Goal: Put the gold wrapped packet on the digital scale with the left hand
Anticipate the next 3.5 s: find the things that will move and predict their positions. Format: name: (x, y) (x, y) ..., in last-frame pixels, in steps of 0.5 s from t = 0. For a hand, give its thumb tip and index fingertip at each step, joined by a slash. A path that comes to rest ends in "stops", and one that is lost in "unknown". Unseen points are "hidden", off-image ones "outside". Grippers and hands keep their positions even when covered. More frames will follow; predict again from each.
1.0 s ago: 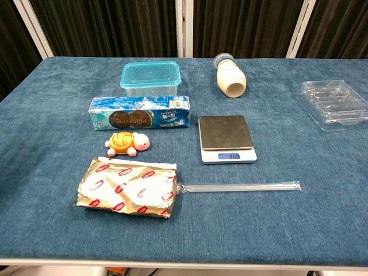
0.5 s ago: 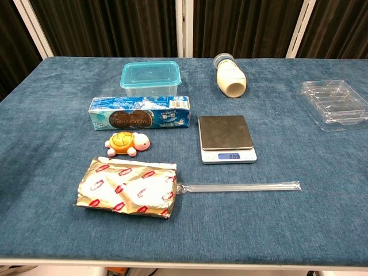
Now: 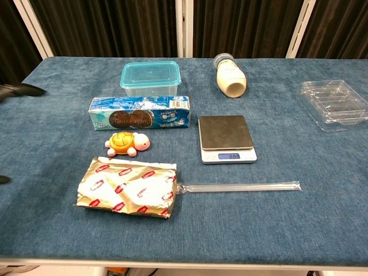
gold wrapped packet: (128, 187) (128, 187) (128, 187) (126, 181) (139, 154) (181, 108) (210, 108) (223, 122)
left robot hand: (9, 179)/(45, 92) (85, 219)/(130, 127) (116, 224)/(157, 143) (118, 210)/(147, 149) (136, 172)/(154, 130) (177, 124)/(193, 84) (209, 121)/(221, 85) (221, 129)/(238, 80)

